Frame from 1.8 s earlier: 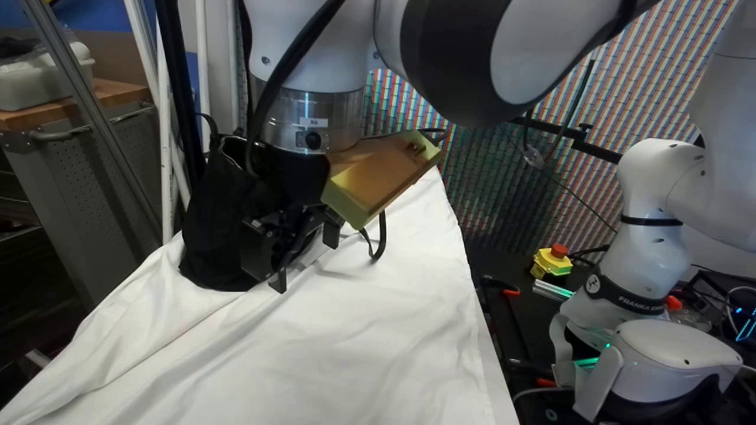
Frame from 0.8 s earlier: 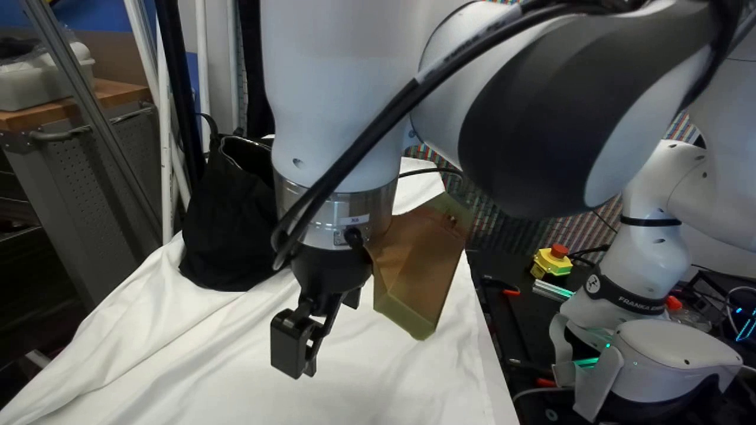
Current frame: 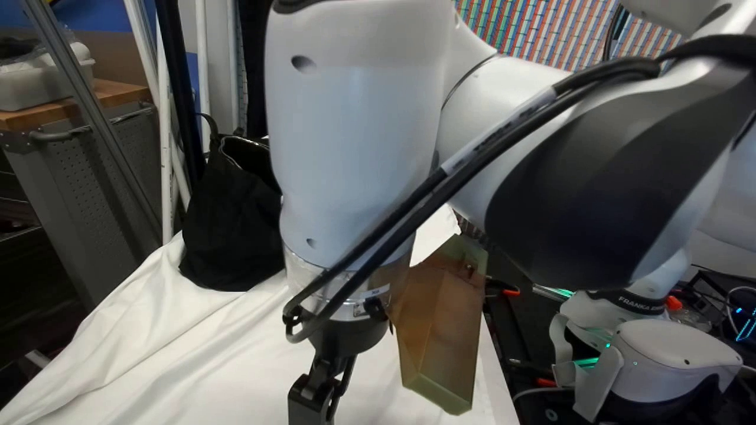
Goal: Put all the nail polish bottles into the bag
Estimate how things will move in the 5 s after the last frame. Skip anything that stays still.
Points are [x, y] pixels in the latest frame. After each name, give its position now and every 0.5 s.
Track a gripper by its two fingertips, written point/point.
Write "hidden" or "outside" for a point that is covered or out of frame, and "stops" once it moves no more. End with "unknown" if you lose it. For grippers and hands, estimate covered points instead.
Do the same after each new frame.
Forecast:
gripper: [360, 345]/[326, 420] [368, 368]/outside [385, 399]/outside [404, 421]/outside [405, 420]/outside [401, 421]/outside [401, 423]/outside [403, 422]/outside [400, 423]/outside [396, 418]/outside [390, 412]/outside

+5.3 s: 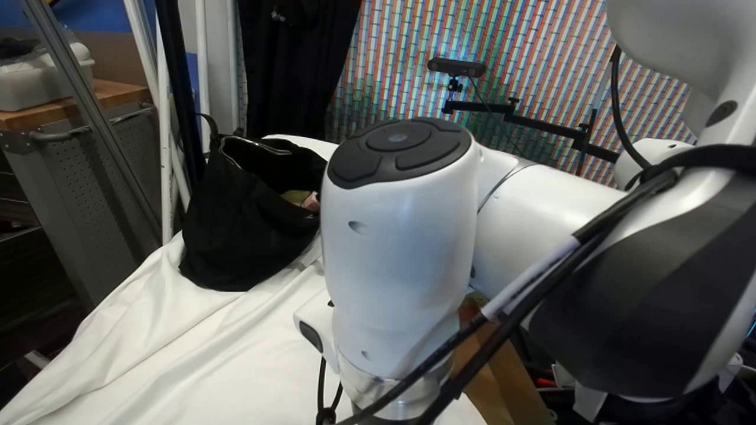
red nail polish bottle: hidden hidden hidden hidden [364, 420] [340, 374] [301, 297] [270, 209] [267, 163] [272, 155] hidden
gripper: [390, 416]/outside outside outside outside [379, 423]/outside [358, 378]/[355, 412] [321, 289]/[312, 311] [289, 205]/[275, 218] [285, 162]/[269, 171] [291, 155]/[276, 162] [287, 155]/[264, 165]

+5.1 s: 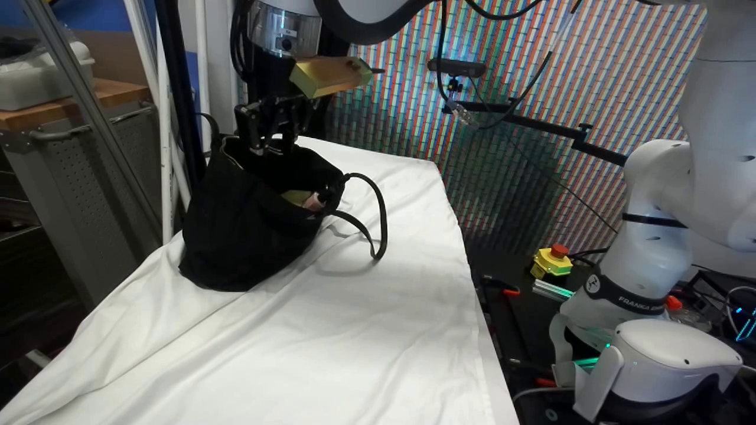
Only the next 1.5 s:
gripper: [287, 154]/[262, 165] [302, 145]/[267, 163] [366, 136]/[347, 156] [422, 126]/[415, 145]

